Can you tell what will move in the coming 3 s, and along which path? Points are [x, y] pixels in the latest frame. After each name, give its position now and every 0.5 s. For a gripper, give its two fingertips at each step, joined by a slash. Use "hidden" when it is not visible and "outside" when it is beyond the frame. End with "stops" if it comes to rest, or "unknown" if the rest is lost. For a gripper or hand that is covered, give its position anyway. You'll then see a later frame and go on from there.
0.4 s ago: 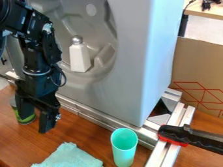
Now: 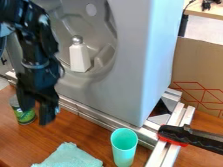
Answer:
green food can: [23, 109] [23, 109] [23, 109] [23, 109] [17, 116] [6, 131] [2, 141]
black robot gripper: [26, 110]/[44, 124] [24, 105]/[41, 117] [21, 99]/[37, 110] [18, 93]/[34, 103] [8, 104]/[26, 111] [0, 118]/[15, 126] [0, 128]/[12, 137]

